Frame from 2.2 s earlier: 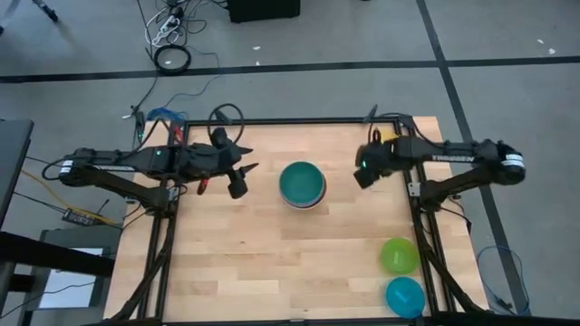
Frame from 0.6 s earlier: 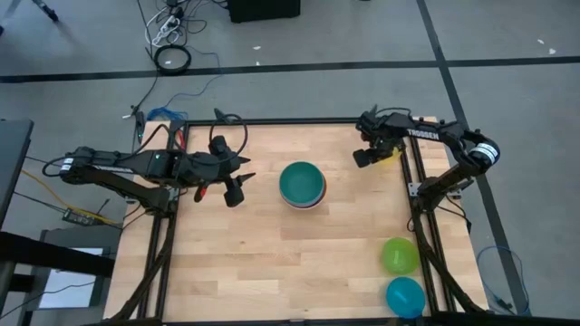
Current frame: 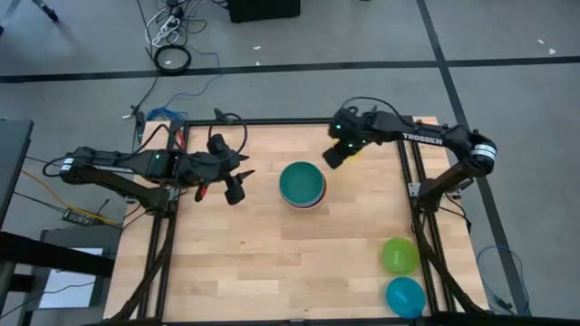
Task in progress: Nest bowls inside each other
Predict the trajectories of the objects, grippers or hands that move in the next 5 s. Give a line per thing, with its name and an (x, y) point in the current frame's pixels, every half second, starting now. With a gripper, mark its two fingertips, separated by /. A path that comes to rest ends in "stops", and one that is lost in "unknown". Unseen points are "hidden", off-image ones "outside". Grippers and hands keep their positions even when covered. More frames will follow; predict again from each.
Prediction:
yellow bowl: (350, 149) (313, 177) (303, 183) (301, 185) (301, 185) (301, 185) (301, 185) (301, 185) hidden hidden hidden
green bowl: (400, 256) (400, 256) (400, 256) (400, 256) (400, 256) hidden hidden (383, 232) (368, 222) (341, 205) (315, 188)
robot's right gripper: (334, 155)/(334, 155) (307, 187)/(307, 187) (300, 195)/(301, 194) (311, 196)/(316, 186) (359, 237)/(367, 230) (380, 266)/(390, 264) (382, 264)/(390, 262) (381, 254)/(381, 254) (332, 213)/(332, 213) (295, 199)/(295, 199) (300, 192)/(300, 192)

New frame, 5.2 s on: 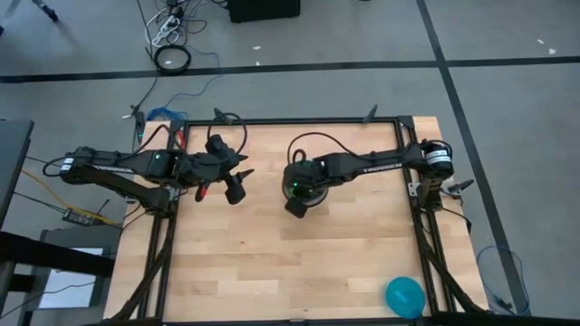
blue bowl: (405, 297) (405, 297) (405, 297) hidden hidden (399, 293) (374, 262) (334, 197) (307, 184) (301, 183) (300, 186)
robot's right gripper: (296, 194)/(296, 194) (298, 197)/(302, 189) (340, 243)/(346, 235) (382, 303)/(391, 299) (383, 309)/(392, 305) (384, 308)/(392, 305) (364, 266)/(364, 266) (315, 202)/(315, 202) (297, 196)/(297, 196) (289, 201)/(291, 197) (289, 189)/(291, 184)

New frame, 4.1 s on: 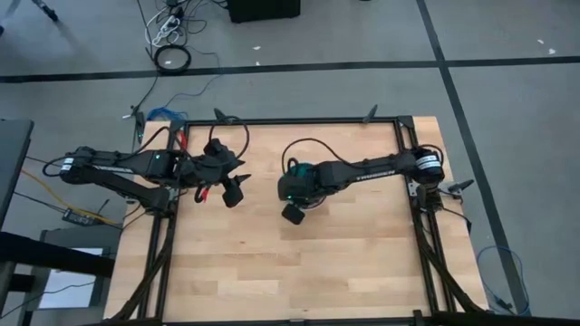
robot's left gripper: (245, 163)/(250, 174) (245, 163)/(250, 175) (243, 157)/(248, 169) (185, 139)/(187, 151) (192, 153)/(194, 165) (211, 164)/(212, 176) (219, 170)/(222, 183) (221, 167)/(224, 179) (228, 173)/(230, 185) (226, 167)/(229, 178) (225, 166)/(229, 177)
robot's right gripper: (297, 199)/(297, 199) (288, 200)/(291, 194) (290, 179)/(292, 177) (346, 170)/(346, 170) (358, 183)/(358, 183) (356, 179)/(356, 179) (355, 167)/(355, 167) (359, 161)/(359, 161) stops

